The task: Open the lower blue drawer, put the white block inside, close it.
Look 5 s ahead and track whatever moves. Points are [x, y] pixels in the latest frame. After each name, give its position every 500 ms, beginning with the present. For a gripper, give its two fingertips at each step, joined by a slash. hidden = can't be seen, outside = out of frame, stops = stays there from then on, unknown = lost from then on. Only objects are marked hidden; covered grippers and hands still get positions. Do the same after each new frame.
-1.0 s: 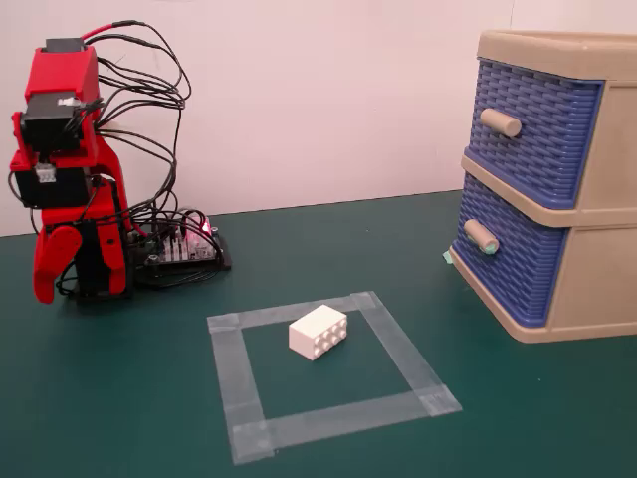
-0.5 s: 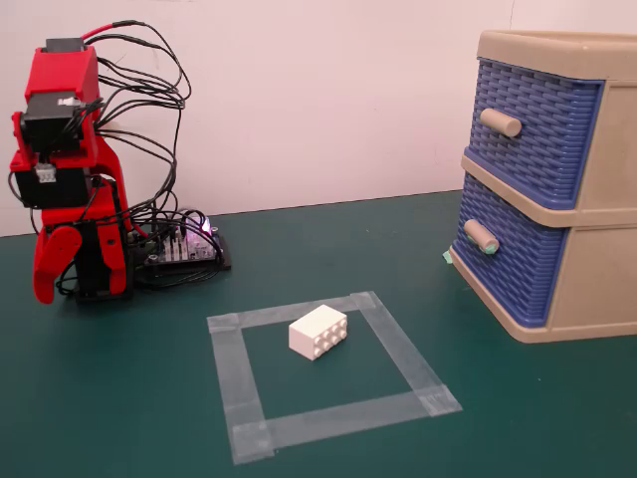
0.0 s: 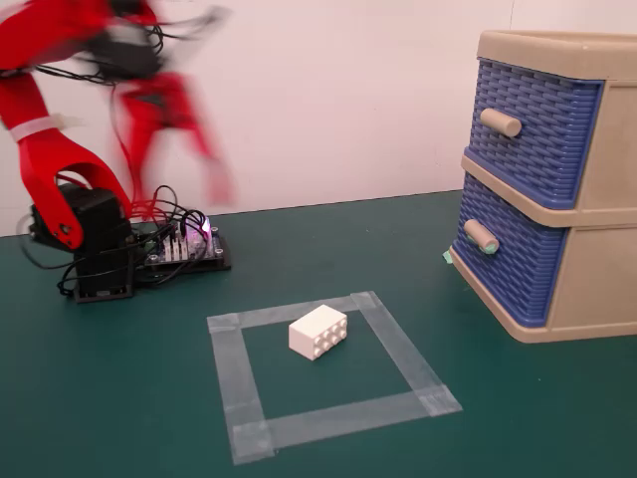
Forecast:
white block: [317, 332] [317, 332] [317, 332] [317, 332] [317, 332] [317, 332] [317, 332] [317, 332] [318, 332] [314, 330] [290, 319]
blue drawer with green-tipped handle: [560, 244] [560, 244] [560, 244] [560, 244] [545, 246] [506, 249] [467, 253] [459, 254] stops
red robot gripper: [142, 214]/[223, 199] [388, 286]/[427, 242] [425, 275]/[451, 235] [462, 265]/[474, 228] [454, 262]/[464, 226] [381, 269]/[401, 231] [307, 276]/[339, 236] [260, 283]/[318, 282] [289, 330]/[344, 346] [288, 327]/[343, 344] [276, 309]/[321, 325]

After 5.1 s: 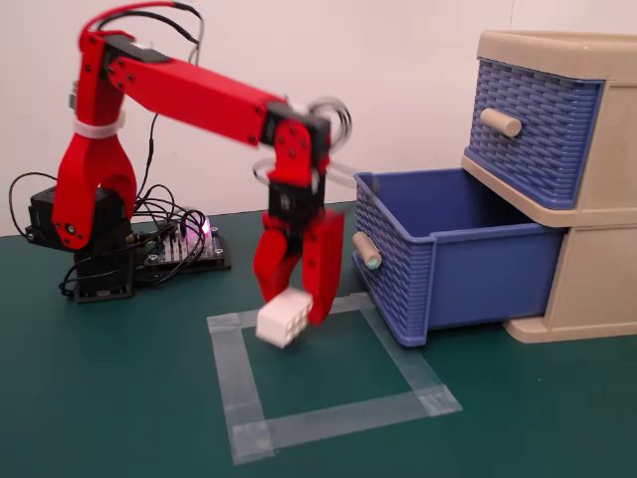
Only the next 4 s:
white block: [285, 317] [393, 128] [420, 249] hidden hidden hidden hidden hidden hidden
blue drawer with green-tipped handle: [459, 254] [459, 254] [459, 254] [459, 254] [529, 247] [560, 244] stops
red robot gripper: [274, 306]/[317, 322] [374, 140]/[416, 116] [389, 157]/[438, 132] [265, 180]/[328, 180] [398, 250]/[455, 231] [437, 244]/[491, 215] [305, 263]/[365, 242] [173, 281]/[240, 268] [42, 300]/[114, 295]

